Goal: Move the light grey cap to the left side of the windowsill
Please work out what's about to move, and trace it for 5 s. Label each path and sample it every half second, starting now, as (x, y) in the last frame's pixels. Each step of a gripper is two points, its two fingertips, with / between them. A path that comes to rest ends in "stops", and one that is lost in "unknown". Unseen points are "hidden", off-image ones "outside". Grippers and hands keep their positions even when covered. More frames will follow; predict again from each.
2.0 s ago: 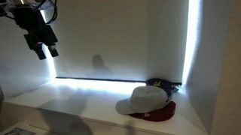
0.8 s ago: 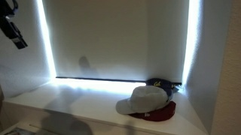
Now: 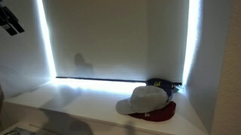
gripper: (15, 35)/(22, 32) (15, 11)/(26, 9) (24, 11)/(37, 9) (57, 29)/(74, 27) (60, 38)/(78, 36) (79, 43)/(96, 39) (91, 49)/(107, 44) (90, 47)/(105, 42) (111, 48)/(129, 43) (125, 51)/(145, 47) (130, 58)/(149, 55)

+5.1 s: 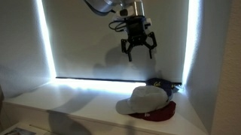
gripper: (132, 62)/(151, 59) (140, 70)/(160, 68) (132, 72)/(150, 74) (130, 78)/(147, 80) (129, 91)/(145, 92) (129, 88)/(145, 90) (129, 93)/(145, 95) (132, 105)/(148, 106) (132, 105)/(148, 106) (130, 104)/(146, 104) (135, 106)/(143, 105)

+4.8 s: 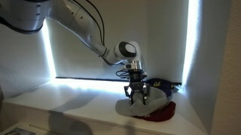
light grey cap: (143, 103) (145, 94) (147, 86) (146, 79) (132, 82) (112, 84) (110, 83) (113, 72) (117, 59) (99, 62) (72, 72)
gripper: (133, 105)/(144, 105) (140, 101)/(143, 101) (139, 76)/(139, 76) (134, 72)/(135, 72) (124, 77)/(124, 76) (108, 77)/(108, 77) (103, 74)/(104, 74) (129, 72)/(129, 72) (112, 51)/(112, 51) (92, 55)/(93, 55) (68, 67)/(69, 67)

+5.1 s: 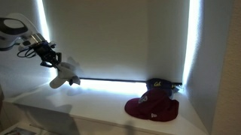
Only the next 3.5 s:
light grey cap: (65, 75) (53, 78) (58, 88) (62, 92) stops
gripper: (62, 70)/(62, 70) (51, 73)/(51, 73) (52, 73)/(54, 71) (62, 77)/(70, 73) (87, 81)/(100, 74) stops

